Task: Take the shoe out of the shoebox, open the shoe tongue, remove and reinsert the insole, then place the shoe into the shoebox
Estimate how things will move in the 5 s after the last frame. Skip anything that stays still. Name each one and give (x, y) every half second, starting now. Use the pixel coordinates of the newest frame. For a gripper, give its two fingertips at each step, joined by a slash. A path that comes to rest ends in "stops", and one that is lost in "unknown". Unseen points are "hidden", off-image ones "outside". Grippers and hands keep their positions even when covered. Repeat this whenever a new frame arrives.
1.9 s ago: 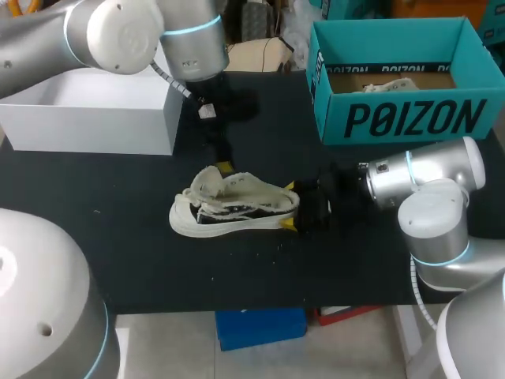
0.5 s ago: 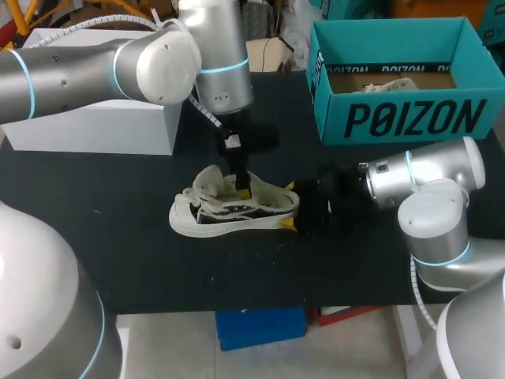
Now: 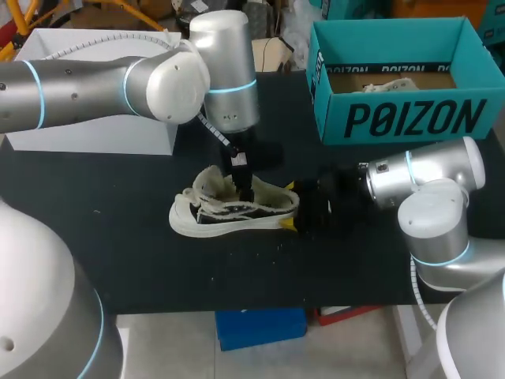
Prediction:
blue and white insole: hidden hidden hidden hidden hidden hidden hidden hidden (241, 200) (247, 198) (253, 203)
robot's left gripper: (251, 216)/(251, 216) (253, 223)/(253, 223) (254, 216)/(254, 222) (249, 216)/(249, 223) (245, 215)/(246, 225) (241, 204)/(243, 214) (236, 204)/(238, 212) (241, 209)/(242, 210) (241, 196)/(242, 197) (252, 197)/(252, 198) (269, 194)/(268, 206)

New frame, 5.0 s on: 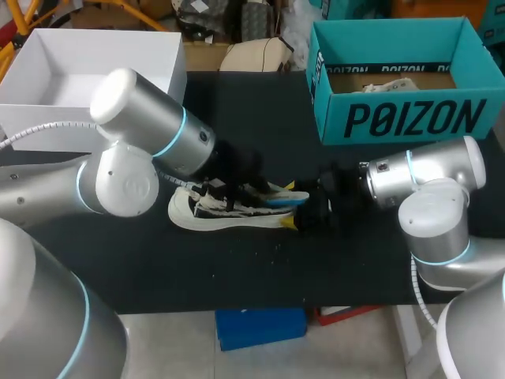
blue and white insole: (253, 203) (255, 198) (260, 194) (274, 180) (296, 141) (290, 130) (284, 119) (277, 104) (280, 87) (288, 72) (289, 71)
robot's left gripper: (269, 194)/(268, 206) (285, 187)/(282, 199) (294, 193)/(293, 196) (301, 178)/(300, 180) (324, 111)/(323, 114) (325, 103)/(324, 106) (300, 85)/(299, 87) (284, 64)/(283, 66) (290, 38)/(290, 40) (298, 23)/(297, 25) (298, 23)/(298, 24)
robot's right gripper: (279, 222)/(281, 197) (279, 222)/(281, 197) (279, 222)/(281, 197) (279, 222)/(281, 197) (279, 222)/(281, 197) (279, 222)/(281, 197) (279, 222)/(281, 197) (279, 222)/(281, 197) (279, 222)/(281, 197) (279, 222)/(281, 197) (289, 217)/(288, 185)

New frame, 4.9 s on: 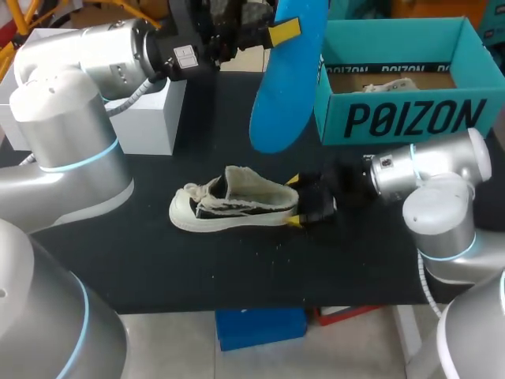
robot's right gripper: (285, 220)/(285, 190) (305, 198)/(296, 164) (300, 189)/(288, 158) (289, 194)/(280, 162) (281, 201)/(273, 171) (279, 208)/(270, 177) (274, 211)/(266, 180) (273, 200)/(265, 167) (276, 205)/(273, 171) (279, 212)/(277, 179) (281, 220)/(280, 189)

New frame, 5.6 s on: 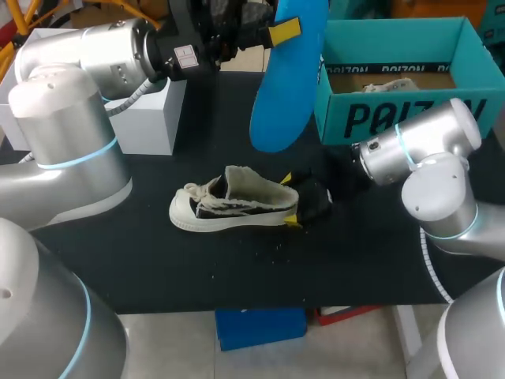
black and white canvas shoe: (234, 202) (234, 202) (234, 202) (234, 202) (234, 202) (234, 202) (234, 202) (252, 160) (264, 130) (258, 141) (253, 158)
robot's right gripper: (282, 222)/(279, 191) (288, 191)/(281, 165) (267, 188)/(259, 163) (253, 192)/(247, 169) (246, 194)/(241, 174) (242, 192)/(242, 189) (242, 191)/(242, 190) (255, 150)/(255, 149) (275, 115)/(276, 114) (268, 130)/(269, 129) (269, 152)/(271, 152)

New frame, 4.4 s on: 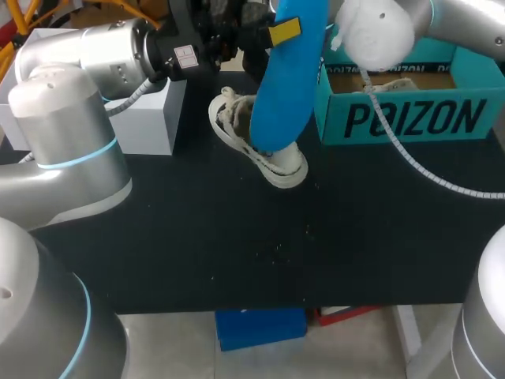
black and white canvas shoe: (259, 137) (254, 151) (250, 178) (251, 189) stops
blue and white insole: (289, 71) (288, 78) (284, 85) (286, 84) (287, 76) (287, 74) (288, 74) (290, 75) (292, 77) (301, 96) (306, 87)
robot's left gripper: (299, 23)/(298, 24) (298, 25)/(298, 27) (294, 25)/(294, 27) (298, 23)/(297, 25) (297, 23)/(297, 25) (297, 23)/(297, 25) (298, 23)/(297, 25) (298, 23)/(297, 25) (300, 25)/(300, 27) (324, 74)/(323, 77) (328, 81)/(327, 85)
robot's right gripper: (269, 126)/(270, 125) (268, 145)/(270, 145) (264, 174)/(266, 174) (262, 183)/(263, 183) (250, 188)/(266, 188) (247, 161)/(281, 165) (265, 145)/(294, 156) (274, 133)/(295, 150) (284, 122)/(296, 141) stops

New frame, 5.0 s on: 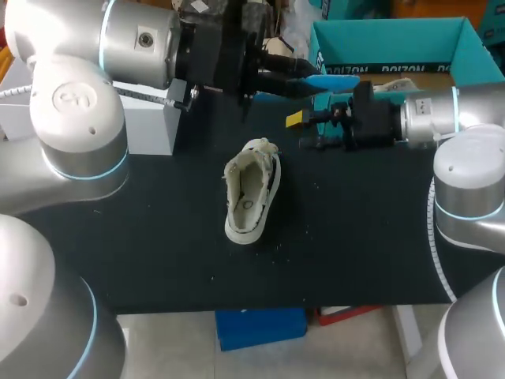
blue and white insole: (306, 87) (323, 119) (306, 158) (289, 196) (286, 218) (271, 216) (261, 192) (262, 173) (264, 156) stops
robot's left gripper: (328, 81)/(327, 85) (343, 129)/(342, 133) (315, 199)/(313, 201) (297, 238)/(296, 240) (294, 257)/(294, 258) (281, 258)/(280, 259) (268, 232)/(268, 233) (263, 203)/(262, 204) (262, 193)/(262, 194) stops
robot's right gripper: (286, 123)/(297, 142) (286, 123)/(297, 142) (286, 123)/(298, 142) (286, 123)/(297, 142) (286, 123)/(297, 142) (286, 123)/(297, 142) (286, 123)/(297, 142) (286, 123)/(297, 142) (286, 123)/(297, 142) (279, 127)/(283, 152) (272, 141)/(273, 158)

